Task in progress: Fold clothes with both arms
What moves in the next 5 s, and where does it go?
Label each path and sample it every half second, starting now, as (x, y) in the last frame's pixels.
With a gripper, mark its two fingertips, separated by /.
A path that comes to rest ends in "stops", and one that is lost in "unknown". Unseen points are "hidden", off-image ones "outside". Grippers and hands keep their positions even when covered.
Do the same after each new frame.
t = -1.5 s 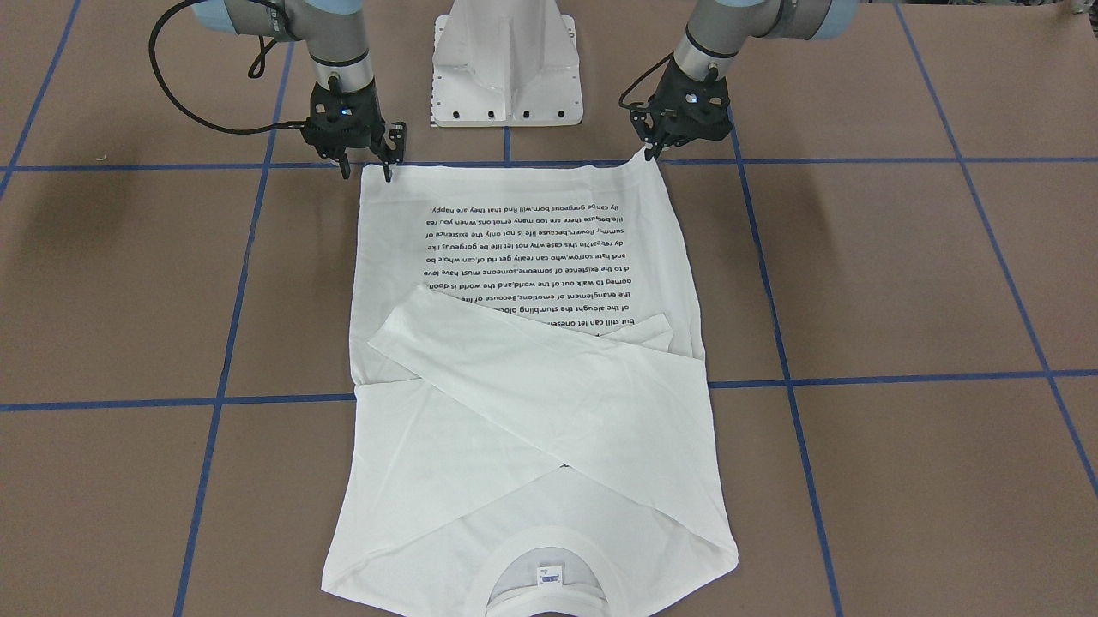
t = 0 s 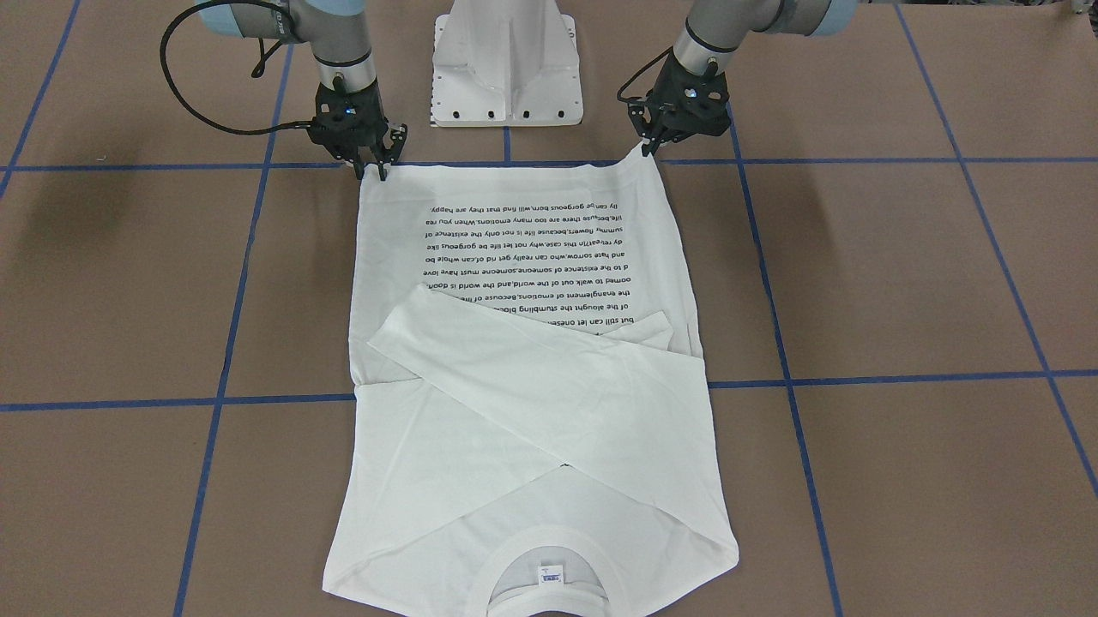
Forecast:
white T-shirt: (528, 398) (518, 353) (508, 308) (502, 285) (501, 283) (502, 292) (507, 332) (507, 338) stops
robot's left gripper: (646, 157)/(645, 156) (646, 156)/(645, 156) (641, 118)/(640, 118) (640, 24)/(639, 23) (644, 77)/(642, 77) (671, 178)/(669, 178) (673, 279)/(671, 279) (665, 328)/(664, 328) (674, 340)/(673, 340) (682, 342)/(671, 342) (713, 318)/(657, 310)
robot's right gripper: (383, 179)/(361, 178) (379, 171)/(376, 171) (356, 107)/(354, 107) (323, 27)/(320, 27) (322, 64)/(318, 64) (338, 177)/(335, 176) (346, 279)/(343, 279) (335, 325)/(333, 324) (332, 338)/(329, 337) (331, 339)/(326, 338) (342, 335)/(288, 330)

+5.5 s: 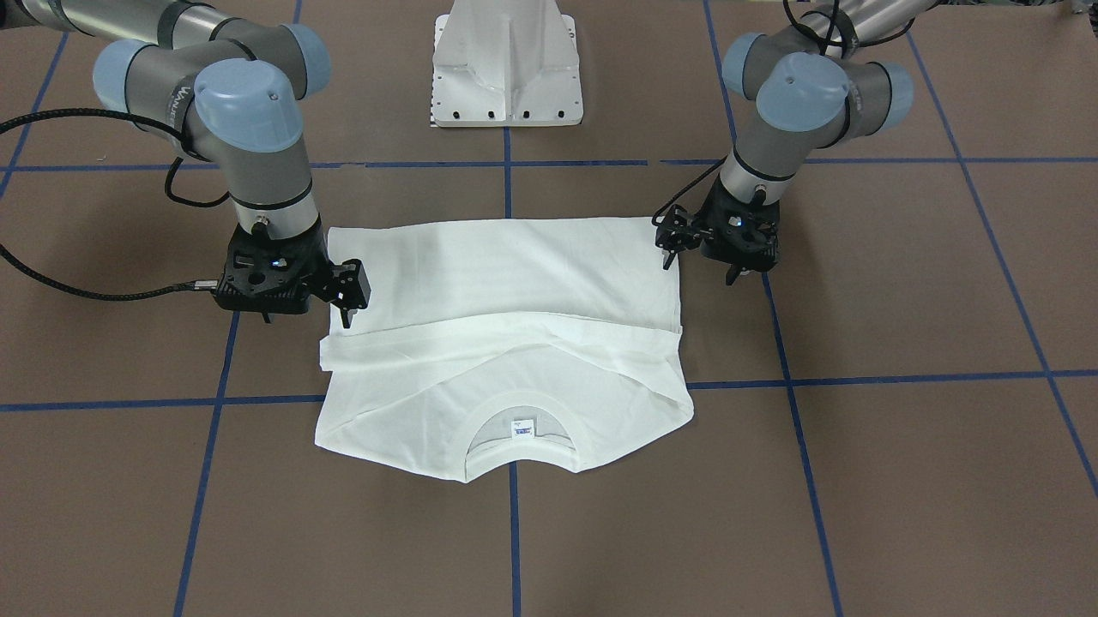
white T-shirt: (506, 341) (506, 341) (506, 341) (506, 341) (542, 349) (594, 362) (598, 377) (602, 392) (606, 407) stops
robot's left gripper: (725, 277)/(669, 261) (696, 250)/(645, 235) (665, 235)/(635, 227) (651, 227)/(650, 226) (719, 265)/(718, 265) (799, 371)/(798, 370) (802, 481)/(800, 481) (822, 462)/(774, 450) (840, 424)/(771, 405) stops
robot's right gripper: (344, 324)/(273, 319) (345, 323)/(274, 318) (349, 321)/(278, 316) (352, 319)/(282, 314) (357, 317)/(287, 313) (364, 315)/(294, 311) (372, 312)/(302, 308) (428, 316)/(362, 309) (468, 328)/(412, 312) (456, 311)/(413, 291) (455, 299)/(416, 279)

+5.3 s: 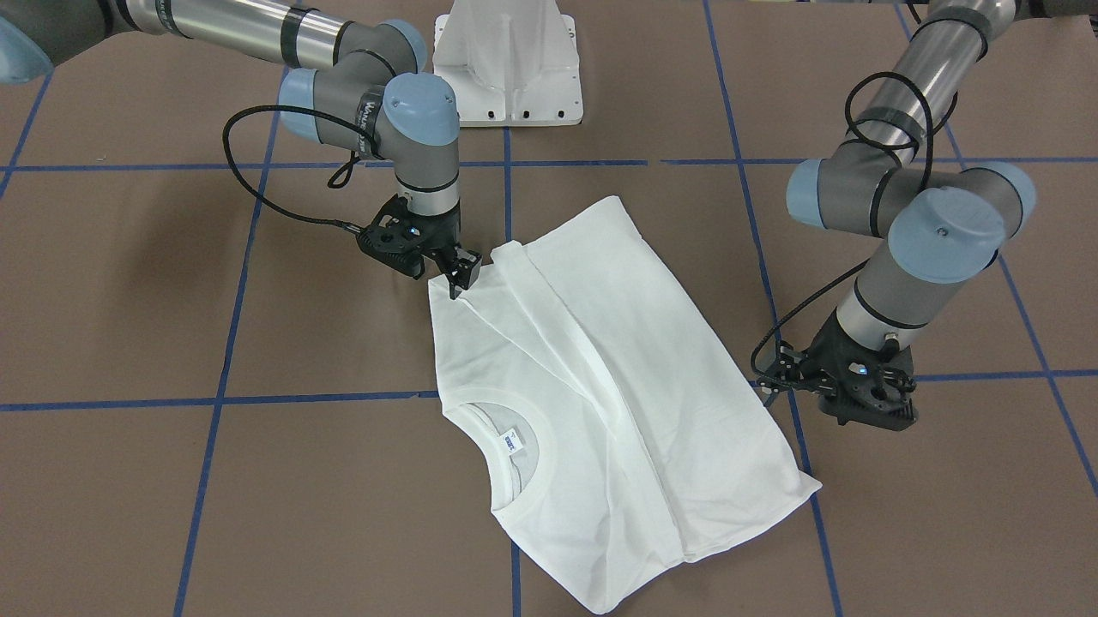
white T-shirt: (606, 408) (602, 405) (598, 402) (570, 364) (557, 346) stops
robot's left gripper: (837, 420)/(769, 403) (838, 420)/(769, 403) (836, 419)/(768, 403) (836, 419)/(767, 403) (835, 418)/(766, 403) (833, 415)/(764, 400) (842, 399)/(774, 380) (849, 388)/(781, 366) stops
robot's right gripper: (455, 297)/(417, 277) (445, 292)/(431, 285) (434, 259)/(432, 258) (443, 209)/(441, 208) (442, 190)/(439, 188) (458, 204)/(410, 196) (486, 259)/(424, 253) (550, 317)/(488, 308) (589, 345)/(529, 337) (565, 343)/(507, 337) (487, 339)/(428, 334)

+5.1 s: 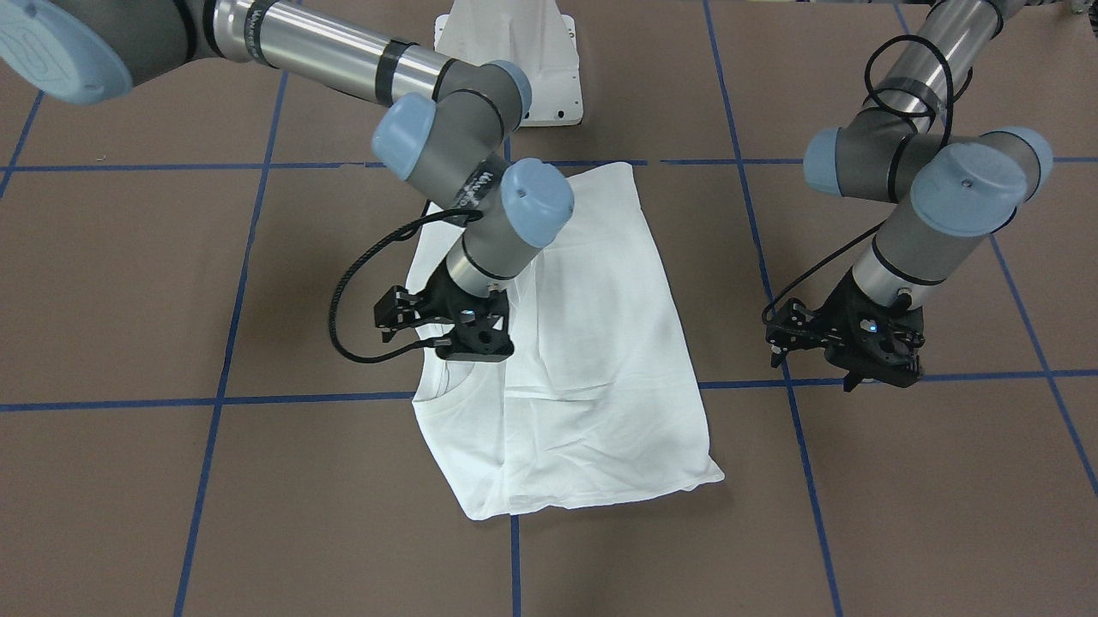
robot's right gripper: (449, 342)/(388, 338) (406, 351)/(340, 352) (514, 317)/(454, 315) (549, 288)/(493, 286) (547, 279)/(514, 278) (531, 276)/(528, 276) (519, 281)/(517, 281) (471, 282)/(470, 282) (469, 279)/(427, 278) (494, 259)/(436, 260) (521, 236)/(465, 234)

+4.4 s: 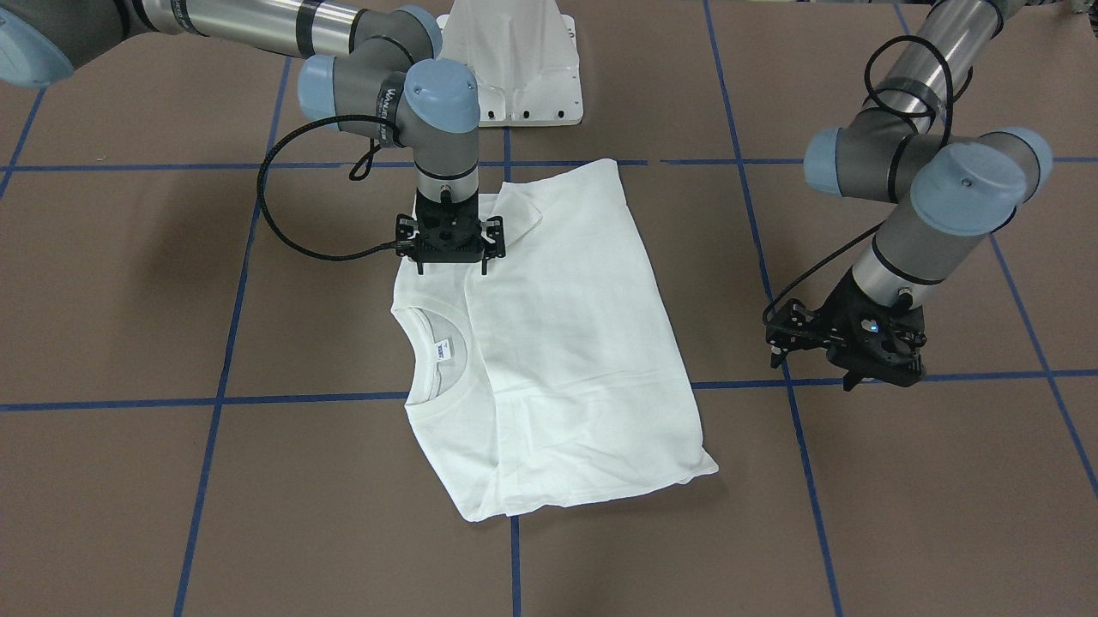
robot's left gripper: (843, 386)/(776, 365) (843, 386)/(777, 364) (843, 386)/(776, 364) (842, 386)/(775, 364) (842, 386)/(775, 364) (842, 386)/(776, 365) (843, 386)/(776, 364) (842, 385)/(776, 364) (788, 342)/(724, 324) (674, 241)/(619, 231) (635, 200)/(586, 199)
robot's right gripper: (489, 263)/(431, 264) (520, 238)/(463, 237) (523, 237)/(467, 231) (523, 250)/(467, 242) (518, 259)/(463, 250) (504, 257)/(449, 246) (472, 243)/(417, 230) (416, 213)/(359, 202) (420, 194)/(359, 191) stops

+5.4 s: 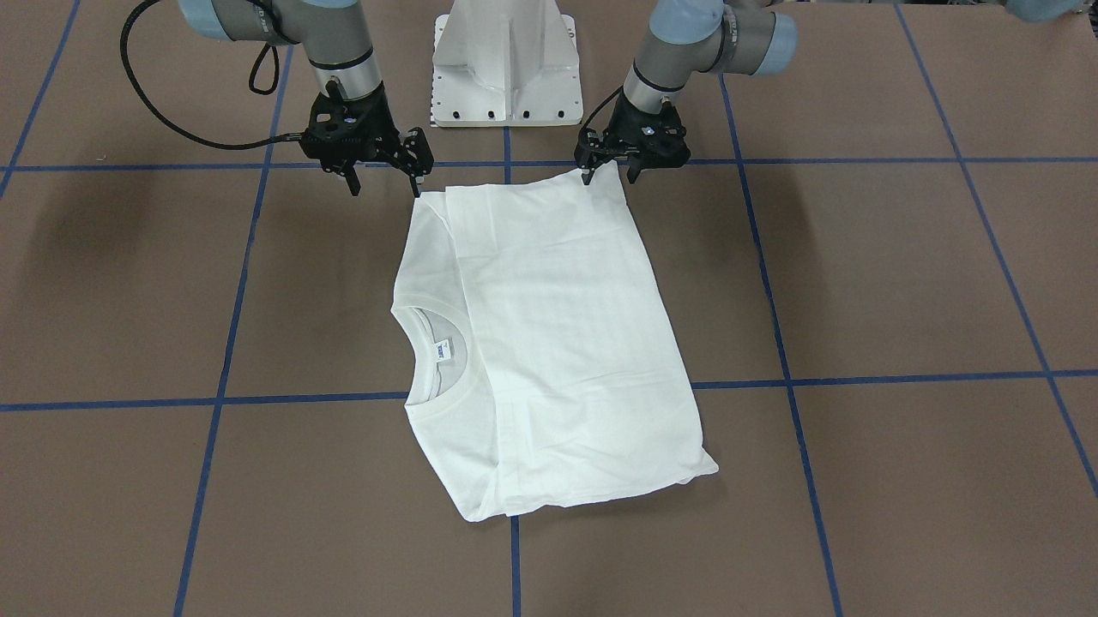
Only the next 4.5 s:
robot's left gripper: (628, 183)/(585, 184) (618, 185)/(595, 185) (617, 184)/(597, 185) (605, 183)/(604, 183) (597, 175)/(597, 175) stops
robot's right gripper: (416, 196)/(359, 195) (419, 195)/(363, 194) (420, 194)/(364, 193) (422, 195)/(371, 184) (430, 195)/(390, 175) (445, 203)/(410, 181) (452, 208)/(421, 189) (457, 210)/(427, 192) (456, 209)/(432, 195) (450, 202)/(448, 201)

